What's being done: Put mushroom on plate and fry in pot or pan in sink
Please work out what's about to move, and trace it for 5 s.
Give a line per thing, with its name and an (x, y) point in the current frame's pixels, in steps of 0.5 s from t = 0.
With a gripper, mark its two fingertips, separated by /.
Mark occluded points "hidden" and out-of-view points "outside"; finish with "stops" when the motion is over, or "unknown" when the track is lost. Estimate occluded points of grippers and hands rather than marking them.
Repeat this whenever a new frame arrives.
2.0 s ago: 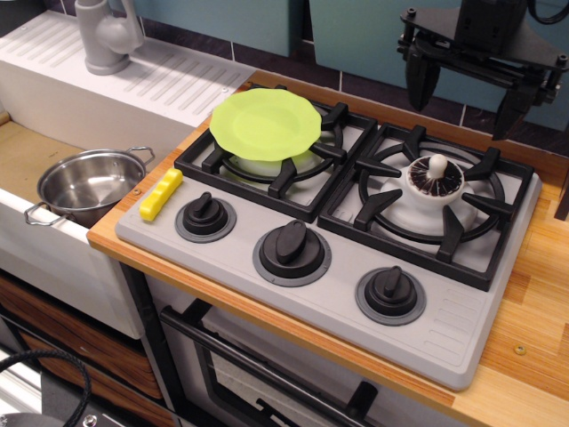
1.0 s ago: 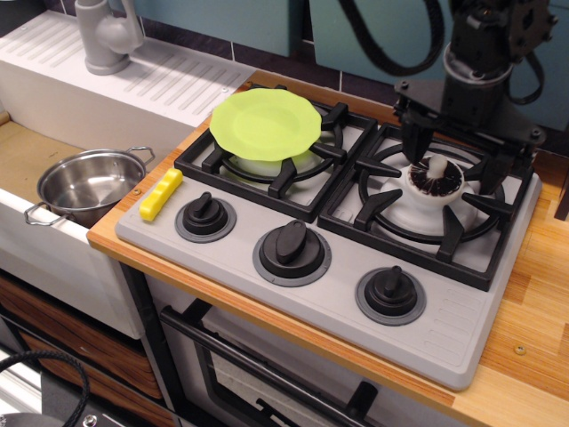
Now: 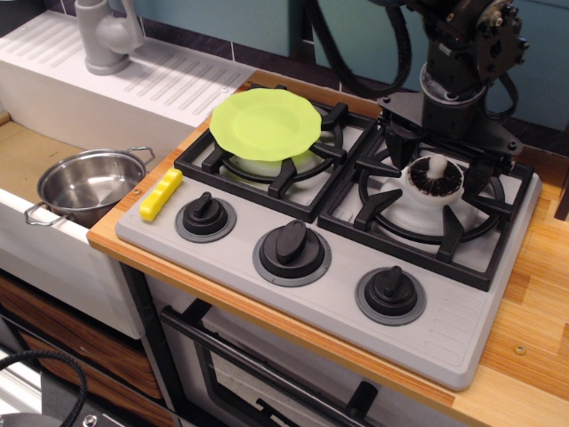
white and brown toy mushroom: (434, 182) (438, 182) (444, 182) (440, 182) (439, 147) (381, 114) (345, 89) (312, 87) (275, 99) (261, 114) (257, 133)
black robot gripper: (399, 170)/(469, 198) (406, 176)/(474, 204) (420, 183)/(472, 206) (414, 184)/(469, 206) (413, 149)/(474, 174) (359, 116)/(410, 139) (325, 92)/(372, 116) (294, 88)/(335, 113) (260, 100)/(296, 125) (247, 113)/(281, 139) (236, 119)/(276, 151)

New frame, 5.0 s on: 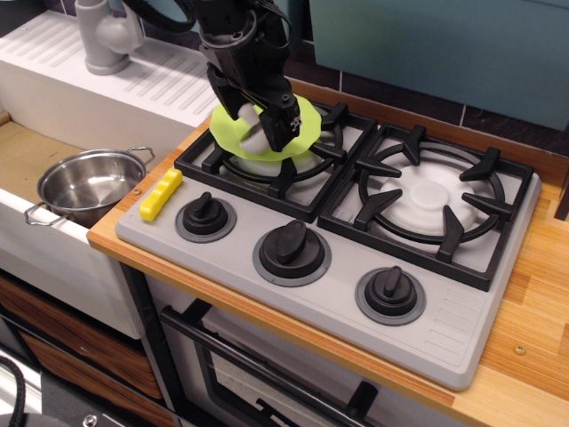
white and brown toy mushroom: (257, 133) (284, 133) stops
black robot gripper: (236, 119)/(276, 151) (242, 103)/(287, 138) (259, 64)/(307, 101) (251, 63)/(299, 99) (188, 73)/(240, 116) (147, 82)/(204, 127) (105, 133)/(168, 161) (109, 169)/(169, 193) (117, 192)/(172, 213) (123, 193)/(172, 212) (132, 189)/(172, 206)

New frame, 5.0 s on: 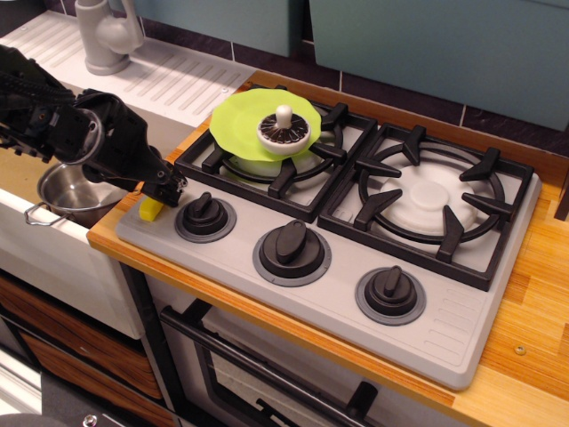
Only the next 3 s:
yellow crinkle-cut toy fry: (161, 194) (148, 195) (114, 153) (91, 136) (68, 118) (90, 160) (108, 192)
black robot gripper: (132, 189)/(172, 206) (137, 191)/(159, 203) (107, 151)/(125, 161) (84, 133)/(102, 143) (62, 116)/(79, 125) (78, 151)/(95, 161) (68, 161)/(96, 173)

